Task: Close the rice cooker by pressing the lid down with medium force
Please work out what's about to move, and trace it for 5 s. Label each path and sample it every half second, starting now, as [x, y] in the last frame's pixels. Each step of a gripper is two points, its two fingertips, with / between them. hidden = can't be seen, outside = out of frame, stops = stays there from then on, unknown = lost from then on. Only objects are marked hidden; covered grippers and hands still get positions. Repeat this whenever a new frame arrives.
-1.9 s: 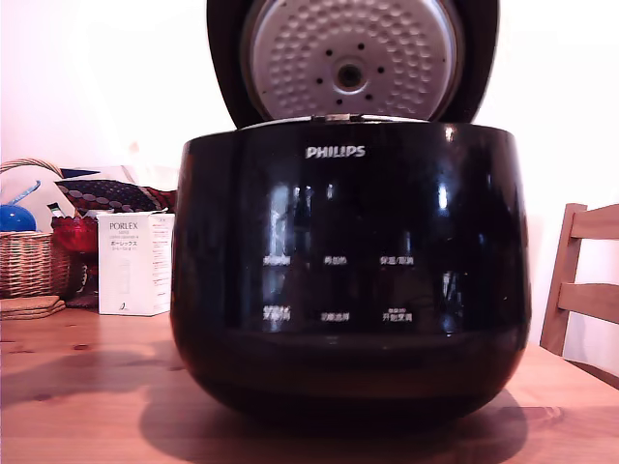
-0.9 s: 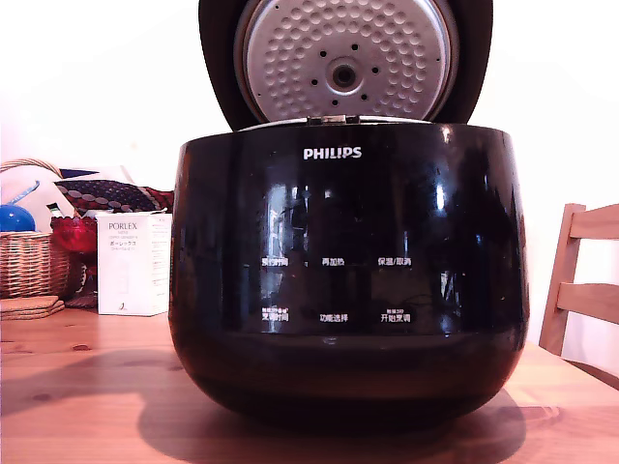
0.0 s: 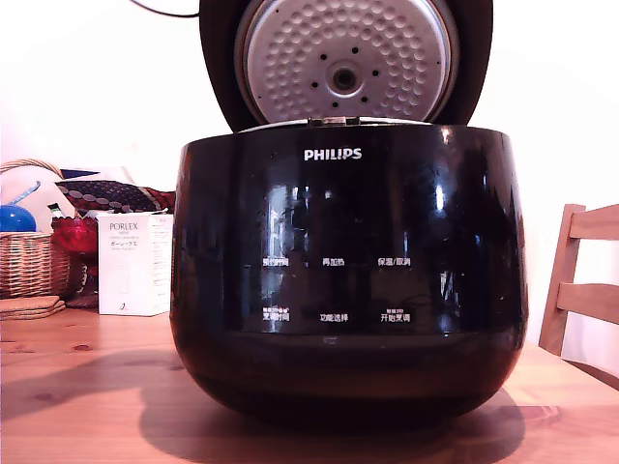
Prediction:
black rice cooker lid: [346, 60] [346, 65] [345, 69] [346, 71] [346, 76] [346, 85] [347, 88] [347, 89] [347, 90] stops
black robot gripper: outside outside outside outside [317, 48]/[311, 55] [320, 63]/[314, 71] [293, 70]/[288, 78] [279, 64]/[275, 71] [276, 52]/[272, 60] [276, 45]/[272, 53] [291, 61]/[288, 68]

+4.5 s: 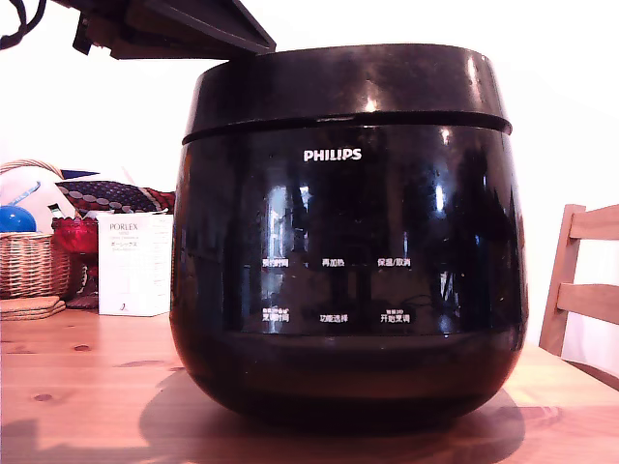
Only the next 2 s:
black robot gripper: [276, 44]/[272, 52] [291, 61]/[287, 69] [299, 56]/[295, 64] [277, 48]/[274, 57] outside

